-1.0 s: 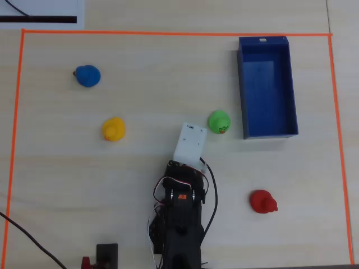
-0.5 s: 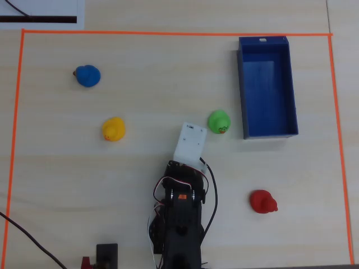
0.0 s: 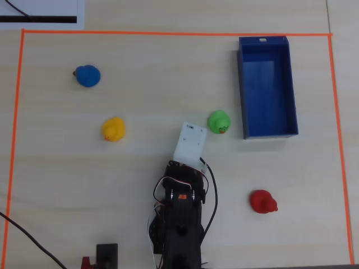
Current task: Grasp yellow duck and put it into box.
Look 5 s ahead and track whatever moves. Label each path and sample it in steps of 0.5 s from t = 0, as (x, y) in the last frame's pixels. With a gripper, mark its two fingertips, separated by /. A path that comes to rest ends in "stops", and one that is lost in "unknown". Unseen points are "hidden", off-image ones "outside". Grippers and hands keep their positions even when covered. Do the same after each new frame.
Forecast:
gripper: (181, 166)/(180, 165) (181, 166)/(180, 165) (181, 166)/(180, 165) (181, 166)/(180, 165) (181, 166)/(178, 165) (180, 164)/(179, 164) (188, 135)/(168, 126) (144, 135)/(117, 128) (123, 140)/(97, 131) (123, 138)/(99, 129) (120, 139)/(112, 136)

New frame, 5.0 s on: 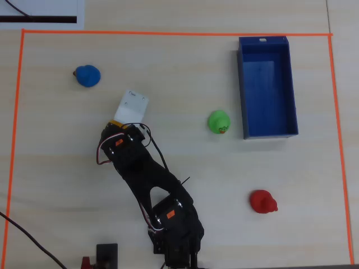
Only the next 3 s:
yellow rubber duck: (116, 131) (138, 109) (291, 67) (275, 80) (269, 86) stops
gripper: (120, 139)/(112, 136) (140, 111)/(137, 110) (289, 76)/(287, 74) (272, 93)/(270, 90) (258, 98)/(247, 83) (173, 145)/(173, 145) (176, 166)/(176, 166)

